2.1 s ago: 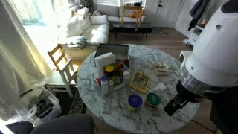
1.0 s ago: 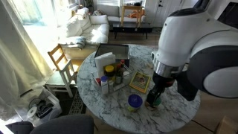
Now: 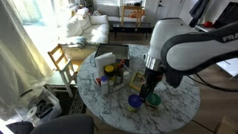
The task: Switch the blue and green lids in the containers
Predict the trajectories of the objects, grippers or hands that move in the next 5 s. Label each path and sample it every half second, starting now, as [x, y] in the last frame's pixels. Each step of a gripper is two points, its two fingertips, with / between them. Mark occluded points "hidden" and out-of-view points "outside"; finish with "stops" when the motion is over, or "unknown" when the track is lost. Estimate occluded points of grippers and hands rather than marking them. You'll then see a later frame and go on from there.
blue lid: [135, 100] [135, 100] [135, 100] [135, 100] [135, 100] [133, 99] [133, 95] [134, 91] [135, 87] [140, 82] [143, 83]
gripper: [151, 92]/[143, 102] [144, 93]/[138, 99] [141, 94]/[134, 100] [141, 96]/[134, 101] [138, 97]/[134, 100] [136, 95]/[135, 96] [136, 91]/[136, 92] [136, 86]/[136, 87] [137, 84]/[137, 84] [143, 79]/[142, 79] [145, 81]/[145, 81]

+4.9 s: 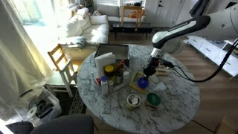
gripper: [145, 80]/[145, 80] [145, 81]/[145, 81] [147, 80]/[146, 80] [151, 79]/[144, 80] [153, 83]/[145, 84] [156, 87]/[151, 88] [158, 90]/[152, 88] [158, 96]/[152, 93] [158, 98]/[154, 96] [157, 97]/[156, 96] [157, 95]/[157, 94]

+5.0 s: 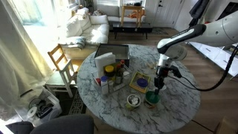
green lid: [152, 97] [152, 96] [149, 93] [143, 95] [137, 97] [133, 98] stops
gripper: [157, 95]/[157, 94] [156, 92]/[156, 92] [153, 90]/[153, 90] [146, 93]/[146, 93] [140, 95]/[139, 95] [137, 94]/[137, 94] [138, 94]/[138, 94] [139, 95]/[138, 95] [139, 95]/[138, 96] [140, 93]/[137, 93] [146, 82]/[140, 82]

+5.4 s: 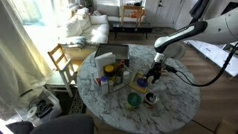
gripper: [152, 84]/[145, 83] [153, 86]/[144, 84] [151, 85]/[143, 83] [150, 86]/[146, 85] [151, 86]/[147, 85] [150, 86]/[148, 85] [149, 85]/[149, 85] [149, 85]/[149, 85] [150, 83]/[150, 82] [150, 82]/[150, 82] [152, 85]/[152, 85]

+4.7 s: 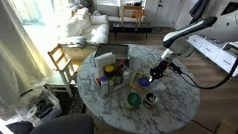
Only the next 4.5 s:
blue lid: [144, 82] [148, 87] [152, 93] [153, 96] [153, 96] [152, 97] stops
gripper: [151, 83]/[150, 83] [154, 87]/[154, 87] [158, 92]/[158, 92] [159, 95]/[159, 95] [159, 94]/[159, 94] [159, 94]/[159, 94] [158, 95]/[158, 95] [158, 92]/[156, 92] [160, 83]/[156, 83] [163, 70]/[159, 70]

